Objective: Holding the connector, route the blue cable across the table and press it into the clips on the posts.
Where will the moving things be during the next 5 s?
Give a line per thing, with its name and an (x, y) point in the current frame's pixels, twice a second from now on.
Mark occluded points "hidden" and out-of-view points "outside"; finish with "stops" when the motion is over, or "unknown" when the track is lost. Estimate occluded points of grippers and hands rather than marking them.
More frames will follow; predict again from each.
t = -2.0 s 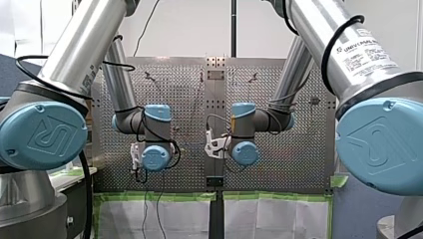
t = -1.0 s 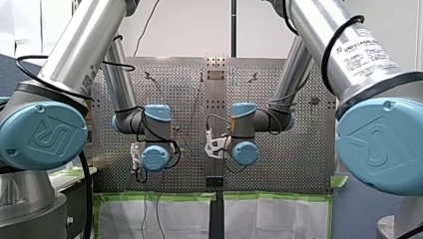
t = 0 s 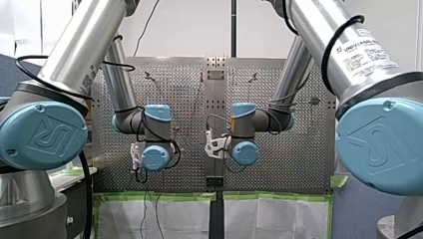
blue cable with connector: (152, 198) (152, 198) (151, 199) (148, 201) (149, 199) (149, 193) (149, 186) (149, 180) (143, 172) (138, 168) (139, 167)
robot's left gripper: (172, 144) (172, 144) (169, 149) (166, 154) (167, 152) (160, 139) (155, 119) (153, 102) (146, 89) (142, 87) (138, 85)
robot's right gripper: (226, 142) (226, 142) (226, 145) (228, 164) (224, 157) (215, 135) (210, 107) (204, 96) (192, 93) (184, 84) (182, 81)

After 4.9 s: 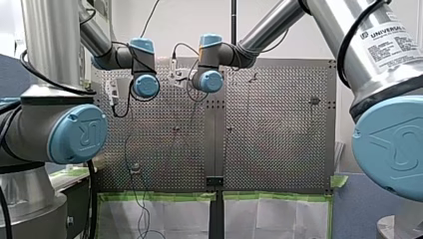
robot's left gripper: (138, 85) (138, 80) (137, 75) (138, 74) (136, 76) (134, 77) (135, 74) (135, 79) (135, 83) (134, 85) (132, 86)

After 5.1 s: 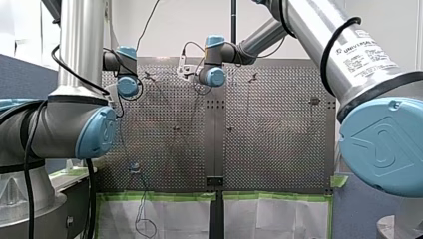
blue cable with connector: (136, 164) (141, 166) (144, 167) (145, 167) (145, 166) (145, 165) (145, 164) (144, 163) (141, 158) (138, 153) (137, 148)
robot's left gripper: (133, 87) (136, 89) (140, 75) (152, 75) (156, 75) (158, 72) (157, 71) (158, 73) (157, 89) (159, 114) (160, 122)
robot's right gripper: (188, 75) (188, 76) (188, 79) (188, 82) (189, 84) (190, 85) (190, 86) (190, 89) (191, 100) (193, 114) (195, 122)

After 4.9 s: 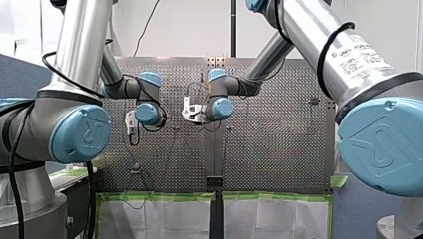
blue cable with connector: (137, 149) (137, 143) (137, 143) (137, 142) (138, 141) (138, 139) (137, 137) stops
robot's left gripper: (161, 119) (160, 125) (160, 132) (160, 129) (159, 137) (161, 130) (156, 134) stops
robot's right gripper: (195, 120) (197, 124) (199, 129) stops

